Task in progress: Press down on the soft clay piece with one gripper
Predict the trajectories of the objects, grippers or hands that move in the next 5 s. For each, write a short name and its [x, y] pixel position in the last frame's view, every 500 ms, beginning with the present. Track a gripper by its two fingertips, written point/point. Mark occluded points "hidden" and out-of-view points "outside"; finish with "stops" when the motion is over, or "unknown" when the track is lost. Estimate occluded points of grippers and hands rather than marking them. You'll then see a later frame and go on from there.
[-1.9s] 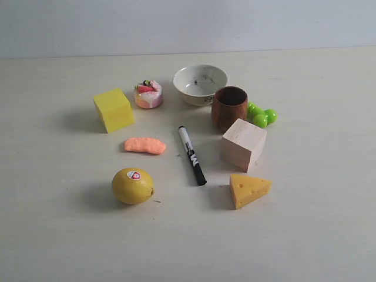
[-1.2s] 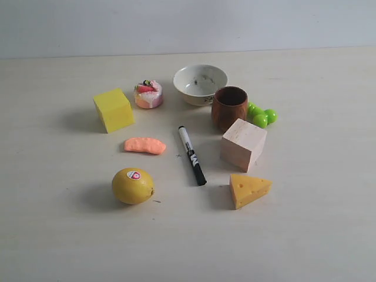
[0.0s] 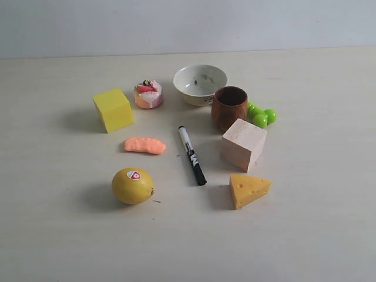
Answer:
robot's left gripper: outside [56, 4]/[56, 4] [108, 69]/[108, 69] [115, 55]/[116, 55] [146, 65]/[146, 65] [149, 103]/[150, 103] [143, 122]/[144, 122] [157, 129]/[157, 129] [152, 127]/[153, 127] [152, 139]/[152, 139] [150, 140]/[151, 140]

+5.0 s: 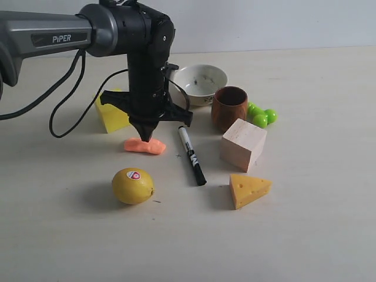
robot's left gripper: [150, 140]/[151, 140] [150, 145]/[150, 145] [151, 148]/[151, 148] [149, 151]/[150, 152] [149, 151]/[150, 152] [142, 149]/[154, 153] [140, 148]/[156, 153] [143, 147]/[153, 151] stops

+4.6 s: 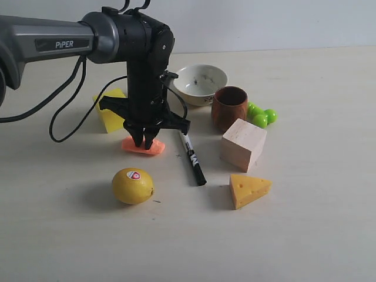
robot's left gripper: [142, 145]/[152, 148] [142, 145]/[151, 148] [142, 146]/[151, 148] [146, 147]/[147, 147] [149, 111]/[150, 111] [132, 58]/[133, 58] [20, 61]/[20, 61] outside outside outside outside

